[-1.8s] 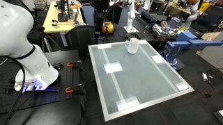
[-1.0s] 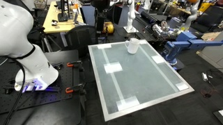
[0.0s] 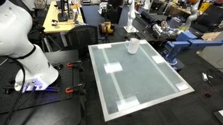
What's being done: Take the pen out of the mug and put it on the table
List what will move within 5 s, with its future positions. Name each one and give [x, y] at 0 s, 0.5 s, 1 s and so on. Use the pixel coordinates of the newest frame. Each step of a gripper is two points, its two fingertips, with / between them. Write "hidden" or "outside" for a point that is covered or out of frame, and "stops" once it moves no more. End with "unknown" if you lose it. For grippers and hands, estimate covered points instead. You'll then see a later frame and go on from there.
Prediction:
gripper: [113, 29]/[113, 22] [120, 30]/[120, 23] [126, 31]/[125, 24] [127, 32]/[126, 25] [126, 33]/[126, 26] [129, 36]/[128, 29] [132, 37]/[131, 30] [134, 39]/[133, 33] [134, 41]/[133, 36] [133, 41]/[132, 37] [133, 42]/[132, 38]

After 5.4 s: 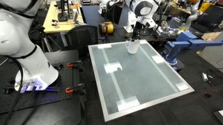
white pen with green cap: hidden hidden hidden hidden [133, 46] [133, 42] [133, 36] [132, 31] [134, 34] [134, 44] [131, 56]
gripper: [133, 41]/[133, 38] [133, 40]/[133, 39] [133, 40]/[133, 39] [133, 40]/[133, 39] [132, 40]/[132, 39] [132, 38]/[132, 37] [132, 30]/[132, 30] [130, 23]/[129, 22] [131, 24]/[131, 23] [131, 36]/[132, 35] [127, 47]/[128, 47]

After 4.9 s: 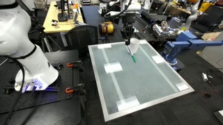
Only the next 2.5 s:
white pen with green cap: [132, 54] [131, 62] [131, 67] [129, 70] [124, 73] [124, 73]
gripper: [128, 44]/[128, 44] [127, 54]/[128, 53] [127, 58]/[128, 58] [125, 61]/[126, 61] [122, 63]/[126, 62] [123, 60]/[132, 57]

